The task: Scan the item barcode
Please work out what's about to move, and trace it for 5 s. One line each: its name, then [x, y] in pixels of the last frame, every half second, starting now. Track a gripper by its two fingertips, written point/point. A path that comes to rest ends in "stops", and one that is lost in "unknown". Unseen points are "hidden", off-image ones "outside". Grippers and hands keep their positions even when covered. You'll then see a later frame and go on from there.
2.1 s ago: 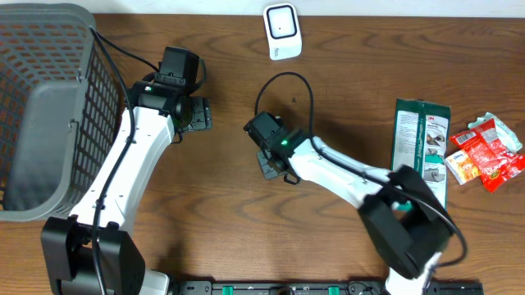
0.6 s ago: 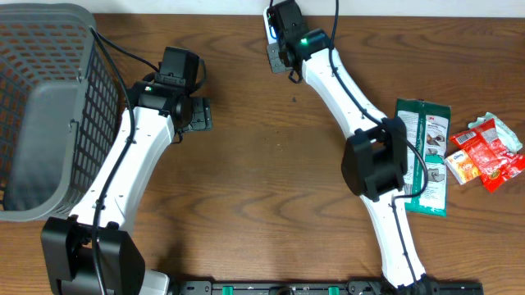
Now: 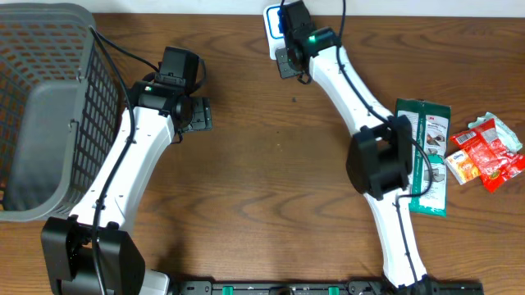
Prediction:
red stick sachet: hidden [358, 38] [387, 96] [405, 137] [409, 151] stops
robot's right gripper: [294, 62]/[294, 62] [361, 59]/[361, 59] [383, 111]/[383, 111] [415, 154]/[417, 154] [394, 157]/[434, 161] [353, 143]/[389, 149] [352, 142]/[388, 149] [352, 142]/[388, 149] [352, 142]/[388, 149] [352, 142]/[388, 149] [355, 138]/[392, 145]

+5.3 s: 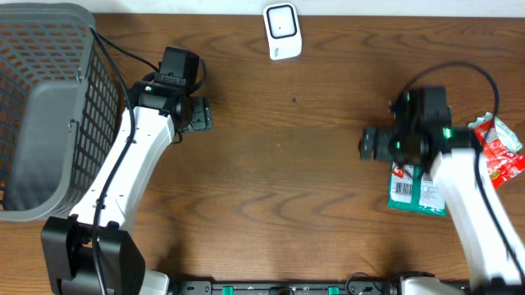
robot's left gripper: [170, 113]/[205, 111] [170, 113]/[205, 111] [170, 113]/[205, 111] [170, 113]/[205, 111] [170, 113]/[205, 111] [170, 113]/[205, 111] [170, 113]/[205, 111] [130, 101]/[175, 97] [37, 248]/[93, 243] [56, 190]/[107, 188] [111, 153]/[153, 158]
robot's right gripper: [360, 147]/[399, 153] [371, 215]/[412, 219] [382, 183]/[427, 185] [401, 160]/[451, 155] [370, 170]/[415, 164] stops

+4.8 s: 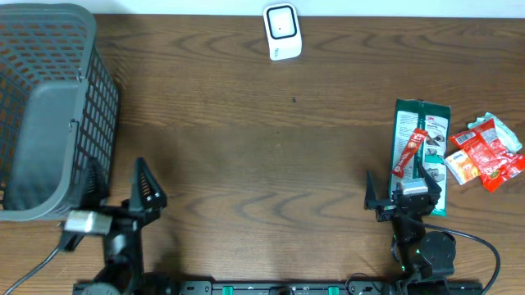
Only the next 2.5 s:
robot's left gripper: [92, 157]/[139, 164] [126, 155]/[164, 158] [147, 161]/[184, 167] stops

